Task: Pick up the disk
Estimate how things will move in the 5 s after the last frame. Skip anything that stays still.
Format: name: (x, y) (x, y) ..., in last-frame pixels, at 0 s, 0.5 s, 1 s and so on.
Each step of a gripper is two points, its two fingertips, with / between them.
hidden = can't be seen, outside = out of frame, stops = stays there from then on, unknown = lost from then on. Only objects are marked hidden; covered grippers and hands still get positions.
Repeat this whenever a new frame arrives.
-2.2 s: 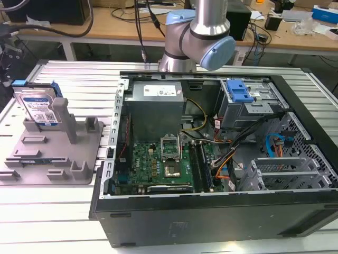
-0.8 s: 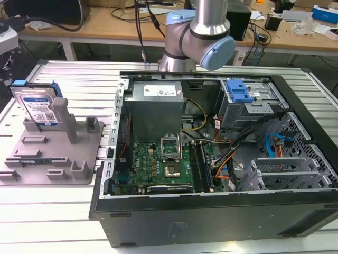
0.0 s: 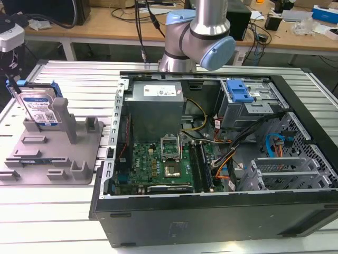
robot gripper: (20, 93)/(17, 79) (20, 92)/(16, 79) (20, 91)/(16, 79) (18, 91)/(16, 79) (17, 91)/(17, 79) (16, 91)/(17, 79) (15, 91)/(18, 78) (14, 91)/(19, 78) (14, 90)/(19, 78) (15, 89)/(20, 78) (15, 87)/(22, 77)

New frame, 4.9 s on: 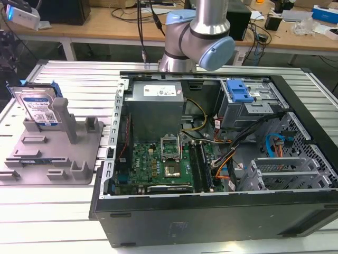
robot gripper: (16, 87)/(22, 77) (13, 89)/(24, 76) (14, 83)/(28, 69) (13, 82)/(27, 67) (12, 82)/(25, 68) (11, 84)/(25, 69) (11, 85)/(25, 71) (12, 87)/(26, 73) (14, 88)/(26, 74) (15, 89)/(27, 75) (16, 91)/(28, 77)

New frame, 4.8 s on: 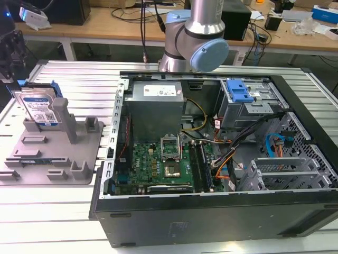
robot gripper: (15, 91)/(28, 76) (16, 92)/(29, 78) (17, 94)/(30, 80) (18, 96)/(31, 82) (18, 97)/(31, 83) (19, 98)/(31, 84) (19, 98)/(31, 85) (20, 99)/(31, 86) (20, 100)/(31, 87) (21, 100)/(30, 88) (21, 100)/(29, 90)

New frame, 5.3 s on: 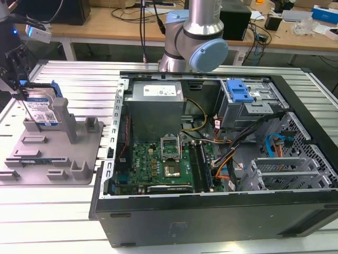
hard disk in blue caddy: (39, 106) (39, 106) (39, 106) (40, 105) (39, 104) (38, 101) (36, 97) (32, 90) (29, 80) (25, 71) (21, 61)
robot gripper: (22, 100)/(28, 91) (22, 100)/(27, 92) (23, 100)/(26, 93) (23, 100)/(26, 93) (22, 99)/(25, 92) (20, 96)/(24, 89) (17, 91)/(21, 84) outside outside outside outside

